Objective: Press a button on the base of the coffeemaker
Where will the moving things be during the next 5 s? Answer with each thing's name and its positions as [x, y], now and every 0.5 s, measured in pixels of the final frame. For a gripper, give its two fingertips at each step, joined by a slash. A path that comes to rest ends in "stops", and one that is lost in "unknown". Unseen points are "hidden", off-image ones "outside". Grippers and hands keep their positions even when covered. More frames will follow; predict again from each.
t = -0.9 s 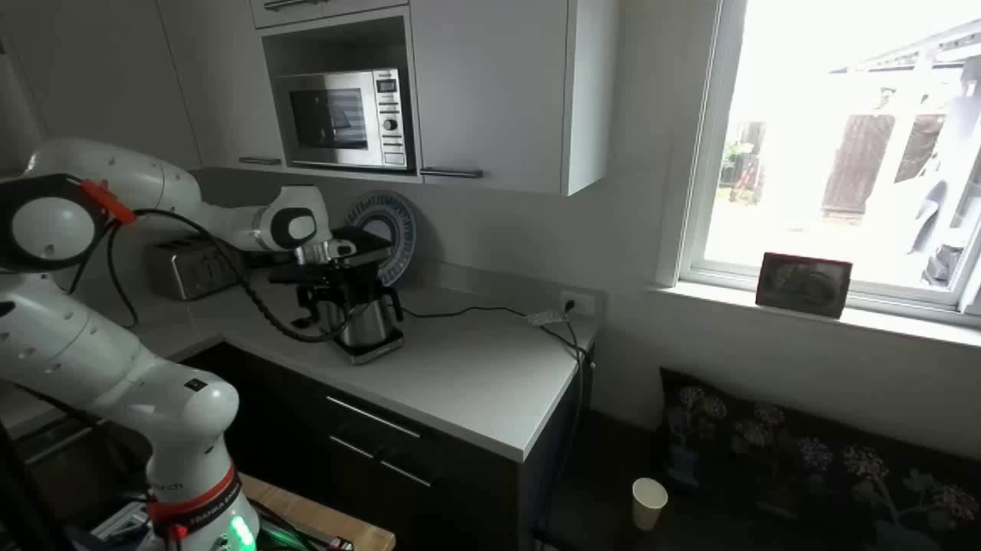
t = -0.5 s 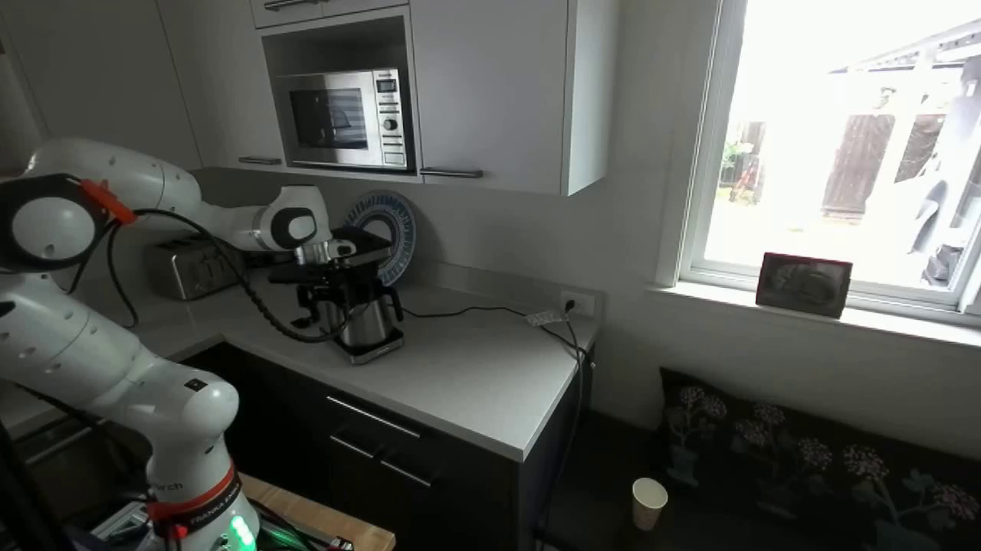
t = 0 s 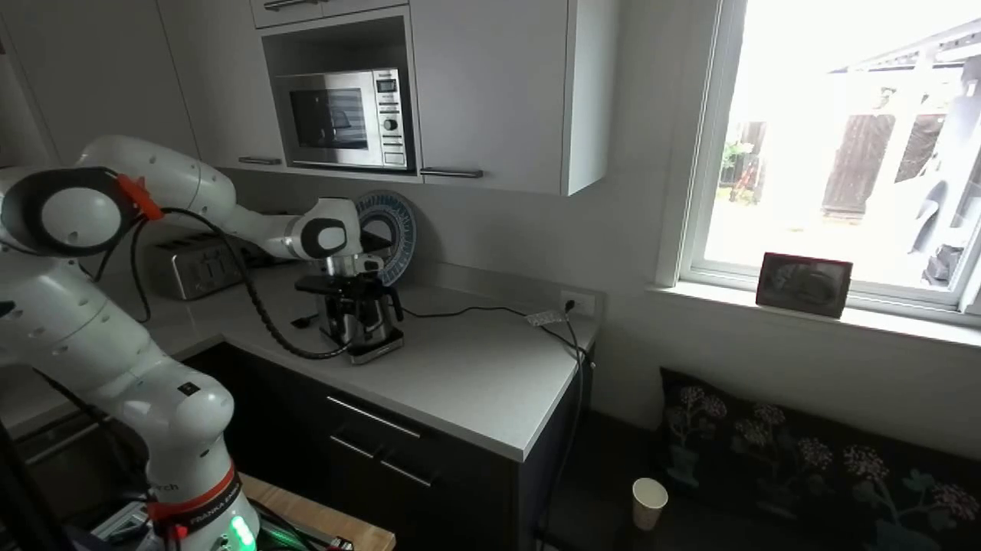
gripper: [369, 339]/[344, 335] [383, 364]/[365, 349] [385, 366]/[374, 347] [387, 365]/[377, 346] [388, 368]/[390, 351] [389, 359]/[392, 354] stops

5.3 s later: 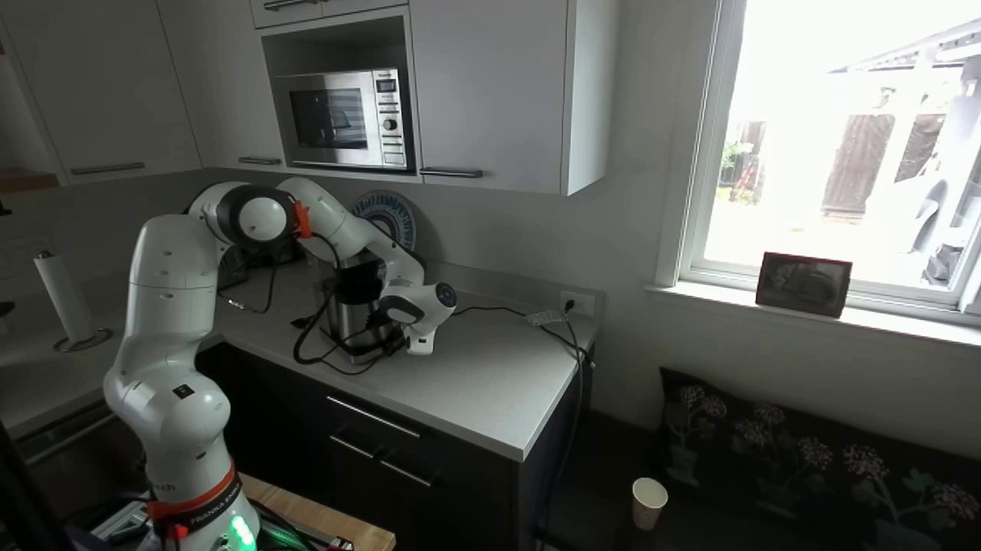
gripper: [388, 354]/[389, 354] [390, 354]/[390, 354] [390, 354]/[390, 354] [389, 354]/[389, 354] [389, 354]/[390, 354] [388, 355]/[388, 354] [391, 364]/[399, 356] [406, 356]/[416, 335] [429, 341]/[428, 318] [435, 322]/[426, 303] [423, 310]/[409, 292]

